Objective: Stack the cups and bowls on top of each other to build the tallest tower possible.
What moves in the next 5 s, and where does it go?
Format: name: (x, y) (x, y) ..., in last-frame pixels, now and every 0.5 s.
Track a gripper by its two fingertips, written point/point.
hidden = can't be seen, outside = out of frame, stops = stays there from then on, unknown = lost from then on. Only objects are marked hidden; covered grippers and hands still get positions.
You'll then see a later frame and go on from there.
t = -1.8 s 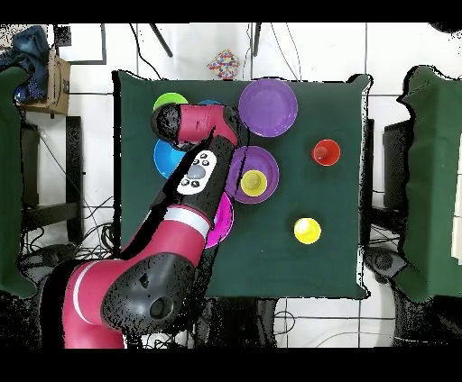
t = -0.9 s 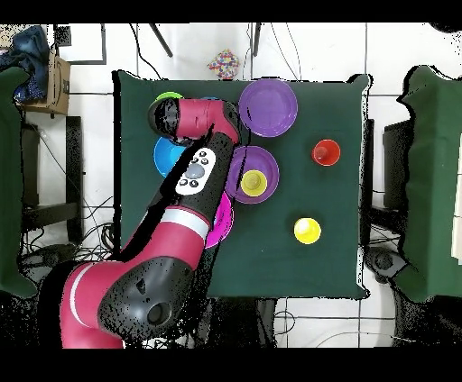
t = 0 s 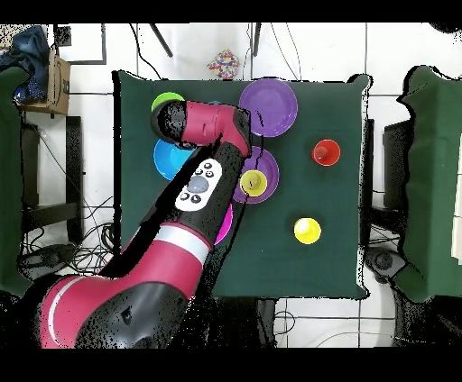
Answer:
gripper: (225, 132)/(225, 132) (231, 135)/(231, 135) (232, 133)/(232, 133) (231, 138)/(231, 138) (231, 136)/(231, 136) (235, 147)/(235, 147) (243, 161)/(243, 161) (259, 171)/(259, 171) (260, 176)/(260, 176) (254, 175)/(254, 175) (252, 173)/(252, 173)

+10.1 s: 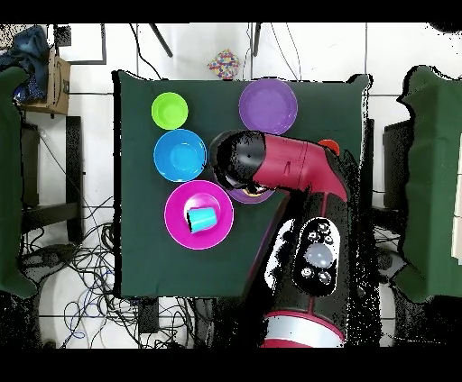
gripper: (261, 175)/(261, 175) (262, 175)/(262, 175) (264, 174)/(264, 174) (269, 174)/(269, 174) (271, 174)/(271, 174) (270, 177)/(270, 177) (269, 185)/(269, 185) (269, 193)/(269, 193) (266, 192)/(266, 192) stops

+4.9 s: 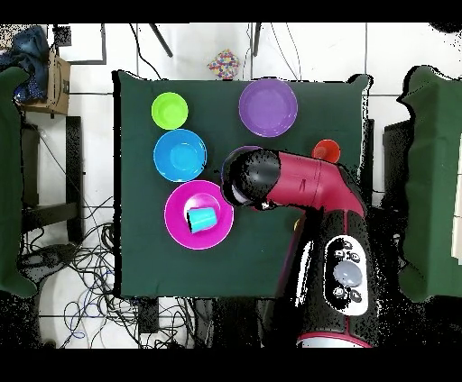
translucent blue cup: hidden hidden hidden (239, 195) (230, 202) stops
gripper: (264, 191)/(264, 191) (263, 191)/(263, 191) (262, 191)/(262, 191) (257, 183)/(265, 197) (256, 183)/(264, 197) (255, 183)/(263, 196) (253, 183)/(261, 196) (243, 184)/(252, 197) (237, 179)/(246, 190) (246, 155)/(255, 168) (253, 137)/(261, 149)

